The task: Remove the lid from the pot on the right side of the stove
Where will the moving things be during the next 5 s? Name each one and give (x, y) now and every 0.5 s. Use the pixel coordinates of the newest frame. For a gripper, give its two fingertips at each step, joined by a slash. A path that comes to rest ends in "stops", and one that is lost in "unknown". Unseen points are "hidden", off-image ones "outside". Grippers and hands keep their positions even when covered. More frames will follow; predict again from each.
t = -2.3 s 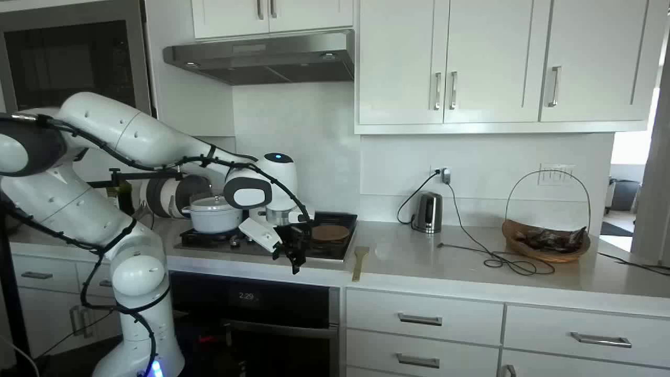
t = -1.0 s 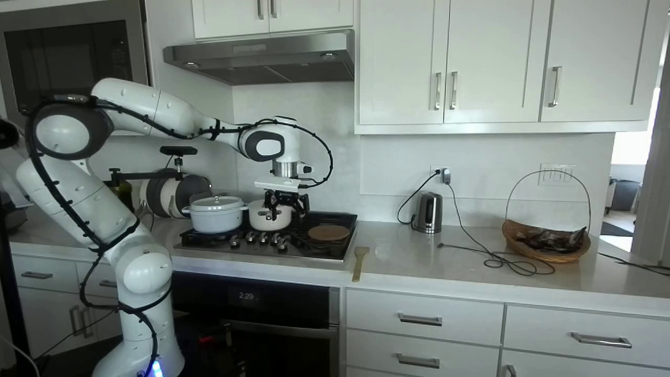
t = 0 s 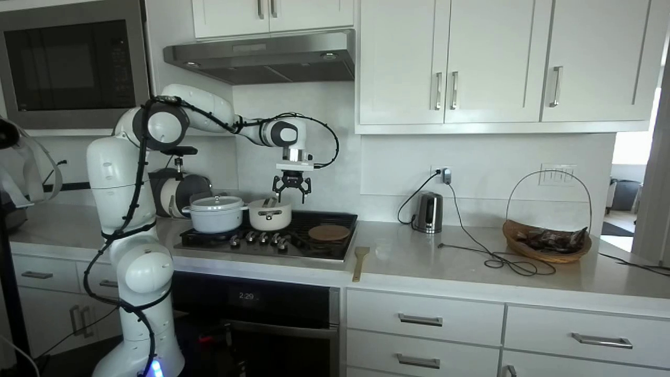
cream pot lid: (270, 204) (270, 204) (270, 204) (270, 204) (270, 204) (270, 204) (270, 203) (274, 200) (277, 197) (288, 195) (301, 194)
gripper: (302, 203)/(281, 202) (294, 196)/(274, 195) (283, 195)/(264, 194) (275, 197)/(257, 195) (274, 199)/(256, 197) (277, 200)/(261, 199) (273, 199)/(267, 199) (273, 199)/(268, 199) (277, 195)/(273, 194) (290, 189)/(285, 189) (303, 186)/(299, 186)

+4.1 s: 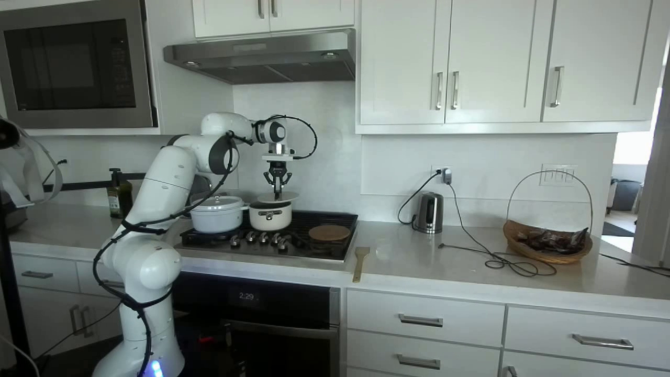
cream pot lid: (277, 196) (291, 195) (305, 193) (317, 196) (323, 206) (326, 213) (328, 218) (328, 222) (329, 225) stops
gripper: (280, 193)/(276, 193) (293, 188)/(289, 188) (307, 186)/(302, 186) (320, 192)/(315, 191) (325, 203)/(320, 202) (328, 209)/(323, 209) (330, 214)/(326, 213) (331, 219)/(326, 218) stops

